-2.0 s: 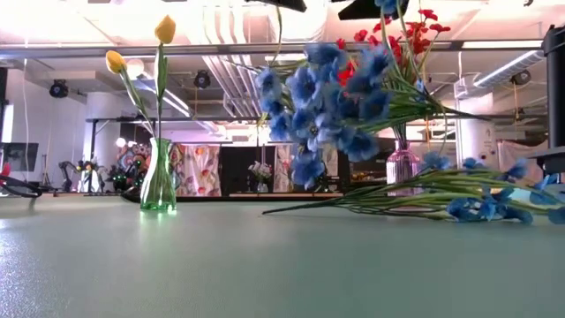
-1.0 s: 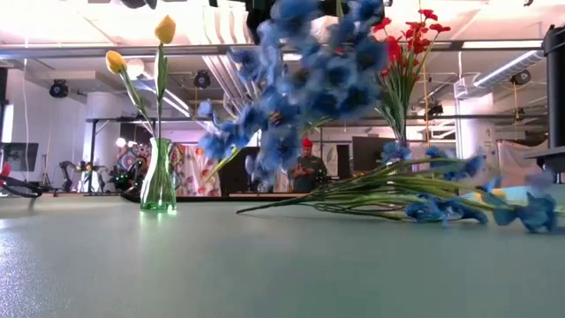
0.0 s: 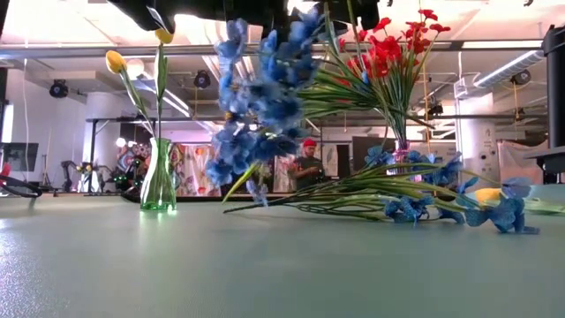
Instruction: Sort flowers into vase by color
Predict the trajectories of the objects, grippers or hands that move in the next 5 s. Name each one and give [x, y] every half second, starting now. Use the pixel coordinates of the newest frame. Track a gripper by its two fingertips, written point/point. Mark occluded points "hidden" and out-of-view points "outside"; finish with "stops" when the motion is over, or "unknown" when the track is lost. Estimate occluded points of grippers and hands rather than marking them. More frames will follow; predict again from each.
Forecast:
blue flower bouquet: [307, 87] [313, 87] [309, 102] [307, 99] [310, 102] [325, 121] [337, 142] [335, 143] [331, 144] [317, 143] [304, 145]
blue flower bouquet: [402, 193] [402, 193] [402, 194] [402, 193] [396, 198] [395, 202] stops
blue flower bouquet: [265, 141] [267, 159] [254, 177] [253, 178] [249, 186] [252, 193] [256, 197] [256, 197] [254, 197] [245, 196] [239, 196]
robot's left gripper: [348, 28]/outside [357, 13]/[359, 9] [358, 15]/[358, 15] [363, 29]/[363, 29] [350, 44]/[351, 43] [333, 67]/[344, 55] [354, 53]/[369, 36] [385, 66]/[402, 56] [384, 63]/[384, 63] [387, 69]/[387, 69] [396, 58]/[396, 58]
robot's right gripper: outside/[311, 13] outside/[311, 14] outside/[310, 21] outside/[311, 19] [308, 10]/[328, 39] [330, 54]/[356, 71] [327, 58]/[354, 77] [326, 60]/[353, 77] [326, 61]/[353, 79] [325, 57]/[350, 82] [336, 71]/[363, 92]

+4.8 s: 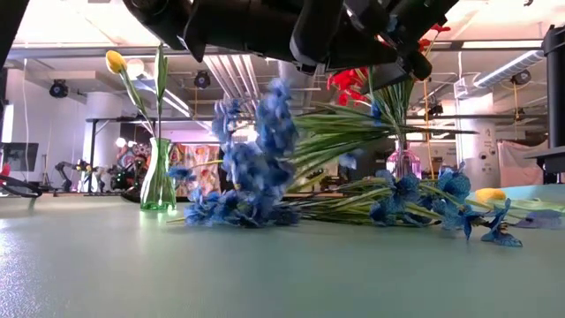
blue flower bouquet: [309, 143] [296, 147] [298, 124] [306, 132] [311, 138] [312, 139] [313, 139] [309, 144] [315, 157] [317, 166] [314, 155]
blue flower bouquet: [395, 202] [395, 202] [393, 199] [387, 199] [384, 200] [384, 200] [384, 200] [372, 199] [356, 199] stops
robot's left gripper: [396, 59]/[396, 59] [392, 59]/[392, 59] [360, 53]/[366, 51] [350, 24]/[366, 12] [352, 31]/[364, 22] [360, 26]/[360, 26] [368, 20]/[368, 20] [347, 61]/[347, 61] [336, 77]/[336, 77] [332, 87]/[332, 87] [338, 49]/[340, 48]
robot's right gripper: [335, 70]/[361, 91] [336, 71]/[364, 93] [329, 56]/[358, 83] [328, 57]/[358, 83] [328, 56]/[357, 82] [328, 56]/[357, 82] [328, 57]/[357, 83] [328, 61]/[358, 87] [329, 63]/[359, 88] [331, 65]/[361, 89] [334, 61]/[364, 84]

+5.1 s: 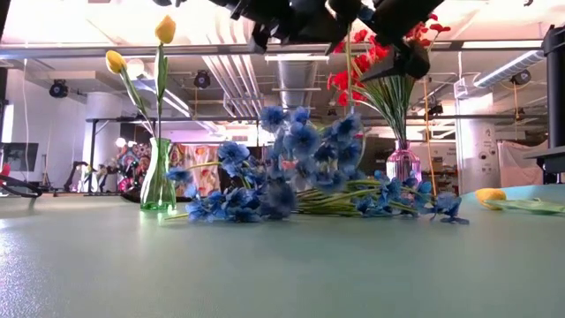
blue flower bouquet: [313, 152] [305, 159] [305, 159] [300, 157] [295, 156] [299, 125] [320, 51] [388, 24] [353, 25] [348, 29] [367, 22]
blue flower bouquet: [353, 198] [352, 198] [352, 198] [352, 198] [352, 198] [363, 186] [388, 155] [474, 114] [455, 116] [445, 129] [477, 202]
blue flower bouquet: [234, 192] [234, 192] [234, 192] [232, 192] [222, 193] [211, 191] [207, 187] [224, 195] stops
robot's left gripper: [339, 40]/[343, 39] [341, 44]/[356, 35] [345, 44]/[346, 44] [337, 60]/[337, 60] [345, 62]/[345, 62] [352, 48]/[352, 48] outside outside outside outside outside
robot's right gripper: [331, 57]/[361, 82] [325, 61]/[356, 85] [323, 62]/[353, 85] [321, 63]/[352, 87] [321, 62]/[351, 86] [321, 61]/[351, 84] outside/[351, 23] outside outside outside outside

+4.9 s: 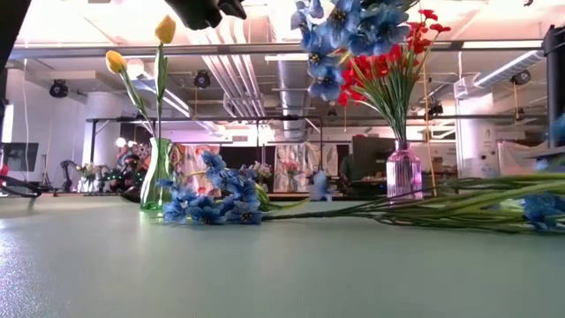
blue flower bouquet: [362, 22] [388, 22] [381, 22] [371, 40] [358, 40] [346, 46] [349, 19] [364, 28] [384, 49] [384, 46] [388, 46]

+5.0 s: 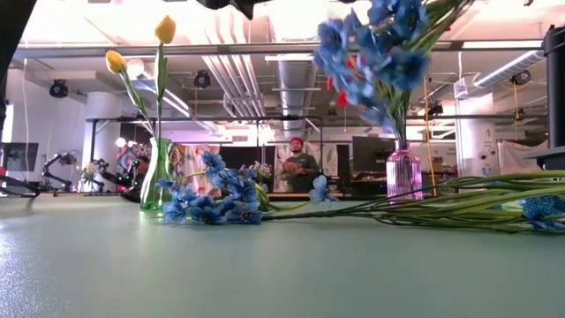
blue flower bouquet: [388, 46] [378, 19] [388, 22] [377, 34] [358, 37] [381, 18] [392, 4] [388, 40] [372, 44] [364, 42] [375, 55]

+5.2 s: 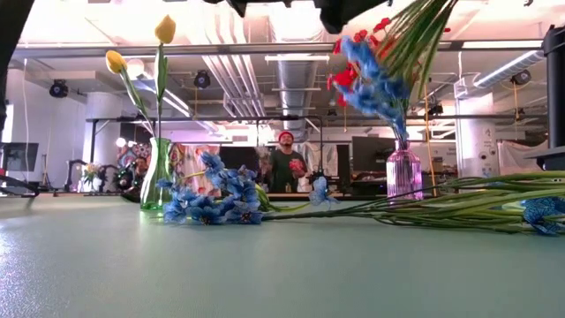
blue flower bouquet: [393, 67] [370, 92] [348, 97] [332, 102] [326, 104] [321, 98] [322, 106] [323, 113] [316, 108] [317, 122] [329, 119]
robot's left gripper: outside [358, 12]/outside outside outside outside outside outside outside outside [332, 10]/[332, 10] [350, 4]/[350, 4]
robot's right gripper: outside outside/[370, 13] [344, 11]/[376, 21] [336, 11]/[369, 28] [327, 10]/[358, 32] [322, 12]/[353, 35] [318, 16]/[349, 39] stops

